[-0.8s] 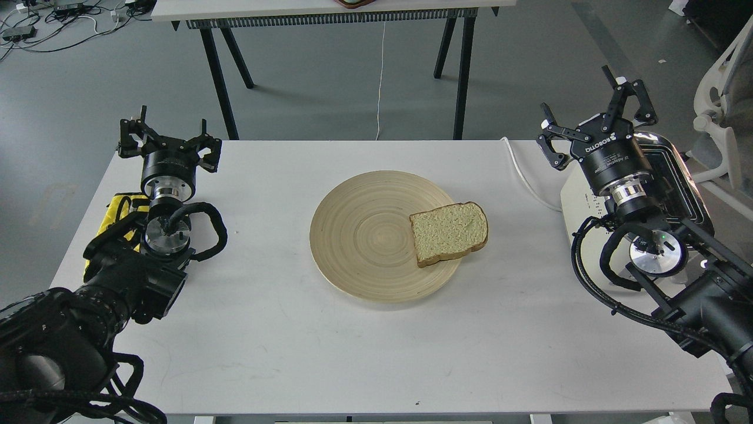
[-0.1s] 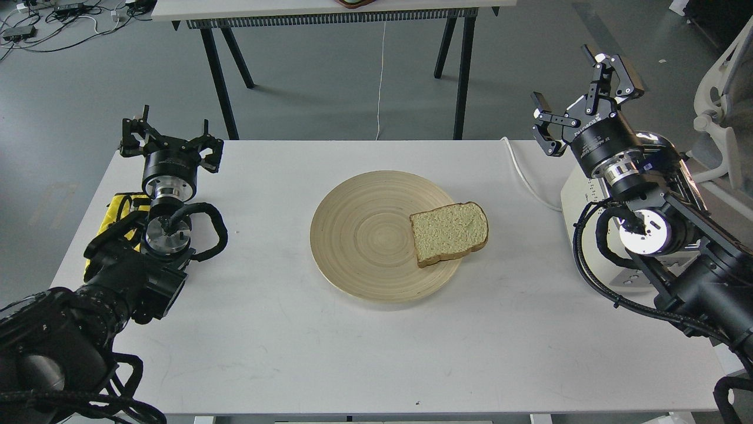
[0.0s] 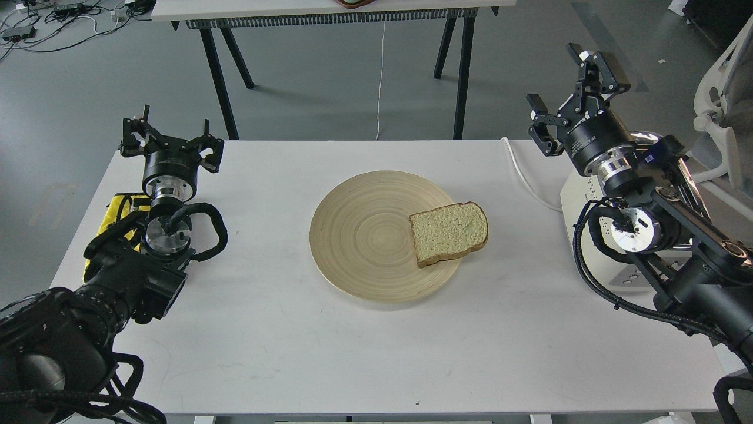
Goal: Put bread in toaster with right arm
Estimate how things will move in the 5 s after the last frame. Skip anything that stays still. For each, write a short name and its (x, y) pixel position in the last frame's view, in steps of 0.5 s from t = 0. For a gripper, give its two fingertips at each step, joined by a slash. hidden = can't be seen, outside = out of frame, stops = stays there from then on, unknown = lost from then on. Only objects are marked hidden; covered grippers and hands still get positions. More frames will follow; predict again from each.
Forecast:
slice of bread: (448, 233) (448, 233) (448, 233) (448, 233) (448, 233) (447, 230) (451, 184) (561, 114) (672, 119) (689, 148) (671, 163)
robot's right gripper: (567, 47)/(531, 93) (504, 110)/(515, 143) (487, 178)/(509, 203) (469, 209)/(491, 228) (469, 219)/(480, 228) (475, 219)/(479, 221) (476, 177)/(477, 178) (587, 89)/(588, 91) (738, 89)/(739, 90) (738, 128)/(739, 129) (711, 139)/(713, 140)

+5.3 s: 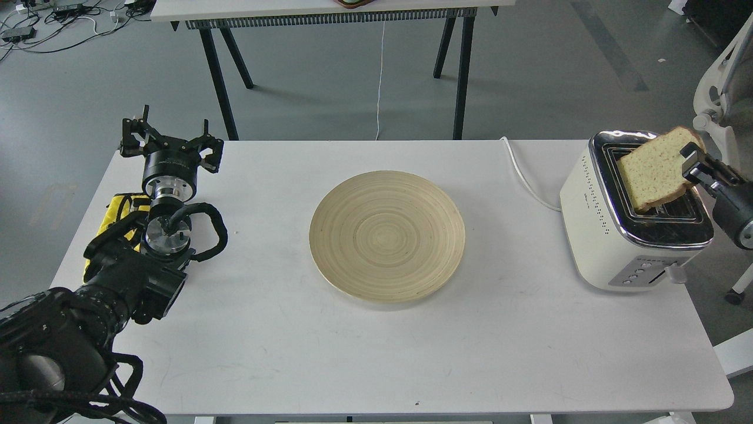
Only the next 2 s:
slice of bread: (659, 168) (640, 172) stops
robot's right gripper: (692, 148)/(694, 149) (627, 162)/(666, 179) (659, 74)/(691, 100) (575, 42)/(570, 92) (539, 86)/(506, 129)

